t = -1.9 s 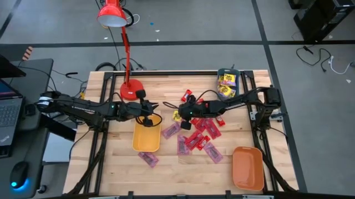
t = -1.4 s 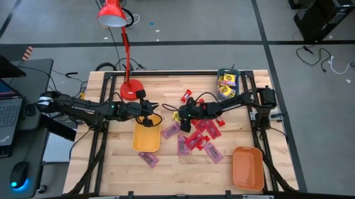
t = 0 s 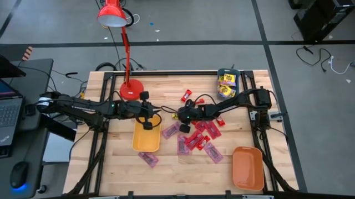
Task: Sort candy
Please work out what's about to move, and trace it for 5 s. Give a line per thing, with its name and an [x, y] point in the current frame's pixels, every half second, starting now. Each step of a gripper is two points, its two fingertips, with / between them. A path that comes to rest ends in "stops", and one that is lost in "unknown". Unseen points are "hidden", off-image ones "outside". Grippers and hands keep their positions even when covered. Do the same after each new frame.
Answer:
yellow candy packet: [177, 115] [177, 108] [176, 100] [172, 100] [171, 100] [170, 102] [169, 104] [168, 105] [168, 104] [170, 102] [171, 101]
robot's left gripper: [161, 108]/[161, 110] [162, 108]/[162, 110] [164, 103]/[165, 106] [166, 100]/[167, 104] [171, 101]/[172, 104] [172, 102]/[172, 103] [168, 100]/[168, 100] [167, 100]/[167, 100] [168, 99]/[168, 99] stops
robot's right gripper: [179, 118]/[180, 115] [179, 110]/[180, 108] [179, 102]/[179, 100] [175, 101]/[176, 99] [174, 102]/[175, 100] [174, 103]/[176, 100] [176, 107]/[178, 103] [173, 115]/[174, 108] [173, 115]/[175, 107] [173, 108]/[175, 101] [174, 103]/[174, 102]

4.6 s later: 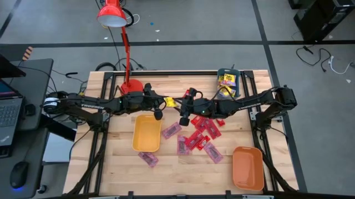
yellow candy packet: [170, 102] [171, 101] [172, 102] [178, 101] [200, 89] [222, 80] [227, 79] stops
robot's right gripper: [173, 107]/[175, 100] [174, 103]/[174, 102] [176, 101]/[176, 101] [179, 101]/[179, 101] [200, 90]/[200, 90] [228, 82]/[228, 82] [231, 86]/[231, 86] [227, 89]/[227, 89] [227, 89]/[229, 89] [226, 90]/[231, 89] [226, 90]/[233, 89]

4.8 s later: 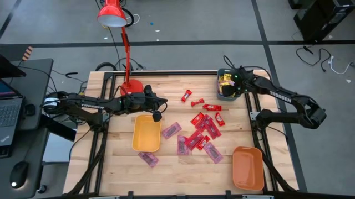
red licorice packet: [194, 140] [194, 140] [194, 140] [194, 140] [194, 140] [194, 140] [194, 140] [194, 140] [193, 135] [191, 127] [187, 120]
robot's left gripper: [167, 100]/[167, 100] [167, 100]/[167, 100] [167, 101]/[167, 101] [168, 106]/[168, 106] [166, 109]/[166, 109] stops
robot's right gripper: [227, 91]/[233, 90] [221, 86]/[227, 84] [210, 100]/[212, 94] [200, 110]/[201, 103] [196, 121]/[196, 115] [195, 132]/[194, 126] [194, 136]/[193, 129] [195, 138]/[194, 132] [196, 135]/[195, 134] [194, 122]/[194, 122] [191, 117]/[191, 117]

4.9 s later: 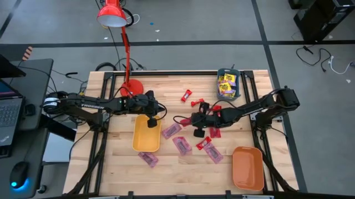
red licorice packet: [189, 121] [183, 116] [177, 110] [176, 108] [175, 106] [168, 106] [152, 111] [143, 121] [144, 126] [145, 128] [147, 129]
robot's left gripper: [165, 109]/[165, 110] [168, 113]/[168, 115] [169, 110]/[169, 116] [171, 107]/[171, 113] [171, 107]/[171, 108] [165, 105]/[165, 105] [142, 113]/[142, 113] [135, 122]/[135, 122] [137, 125]/[137, 125] [140, 123]/[140, 125] [141, 122]/[141, 126]
robot's right gripper: [192, 118]/[192, 118] [188, 110]/[188, 110] [182, 106]/[182, 106] [181, 103]/[181, 103] [181, 102]/[181, 102] [185, 98]/[187, 96] [188, 91]/[191, 88] stops

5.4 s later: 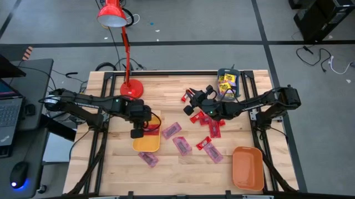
red licorice packet: [209, 119] [209, 119] [209, 119] [209, 119] [209, 119] [208, 119] [204, 117] [191, 117] [179, 121] [177, 120] [175, 120]
robot's left gripper: [145, 121]/[145, 124] [155, 115]/[155, 119] [157, 111]/[157, 114] [157, 105]/[158, 109] [157, 103]/[157, 107] [157, 103]/[157, 107] [157, 105]/[157, 108] [166, 114]/[166, 118] [172, 118]/[171, 123] [176, 115]/[175, 121] [174, 118]/[174, 118]
robot's right gripper: [187, 91]/[189, 89] [185, 94]/[187, 92] [197, 110]/[199, 107] [201, 119]/[205, 115] [199, 124]/[204, 119] [201, 123]/[204, 120] [201, 121]/[201, 121] [186, 121]/[186, 121] [180, 124]/[180, 124] [179, 122]/[179, 122] [179, 119]/[179, 119]

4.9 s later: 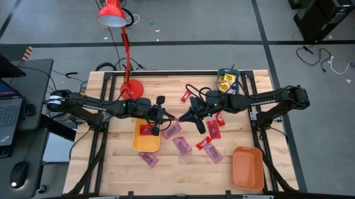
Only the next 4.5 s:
red licorice packet: [176, 119] [170, 121] [162, 123] [154, 126] [147, 128] [146, 130] [146, 131] [147, 131] [147, 133] [148, 143]
robot's left gripper: [175, 117]/[174, 119] [168, 120]/[168, 120] [150, 120]/[150, 120] [140, 127]/[140, 127] [140, 129]/[140, 129] [140, 133]/[140, 133] [140, 133]/[140, 133] [140, 132]/[140, 132] [141, 129]/[141, 132] [141, 128]/[141, 132]
robot's right gripper: [179, 120]/[179, 120] [183, 116]/[182, 114] [184, 110]/[184, 107] stops

